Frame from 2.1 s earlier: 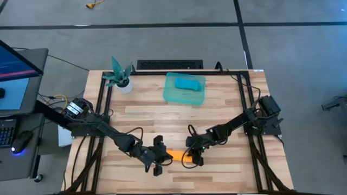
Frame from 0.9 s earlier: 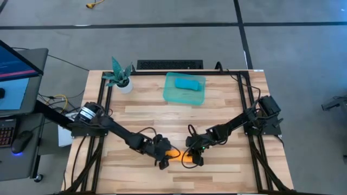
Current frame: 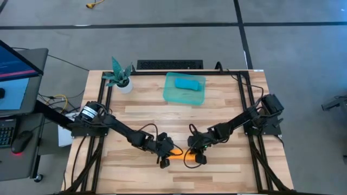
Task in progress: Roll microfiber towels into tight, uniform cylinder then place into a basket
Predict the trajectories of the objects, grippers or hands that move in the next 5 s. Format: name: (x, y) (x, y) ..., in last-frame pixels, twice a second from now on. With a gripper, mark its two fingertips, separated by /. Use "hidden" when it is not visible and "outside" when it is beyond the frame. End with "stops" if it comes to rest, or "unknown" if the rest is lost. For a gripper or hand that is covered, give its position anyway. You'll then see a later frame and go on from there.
orange rolled towel: (181, 155) (183, 130) (185, 105) (185, 91) (184, 93) stops
robot's left gripper: (174, 153)/(175, 154) (178, 133)/(178, 134) (181, 95)/(182, 95) (177, 88)/(177, 89) (177, 90)/(177, 91) (175, 89)/(177, 93) (175, 86)/(177, 93) (173, 96)/(174, 103) (155, 111)/(155, 119) (136, 115)/(134, 124) (136, 118)/(134, 126)
robot's right gripper: (190, 153)/(190, 153) (192, 133)/(192, 133) (193, 98)/(193, 98) (192, 92)/(192, 92) (193, 93)/(193, 93) (193, 96)/(194, 91) (194, 96)/(196, 90) (206, 107)/(207, 101) (211, 117)/(210, 110) (214, 119)/(213, 112) (216, 116)/(217, 109)

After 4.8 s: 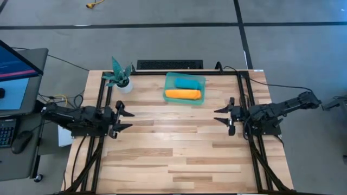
robot's right gripper: (213, 118)/(214, 112) (218, 116)/(218, 110) (217, 113)/(218, 107) stops

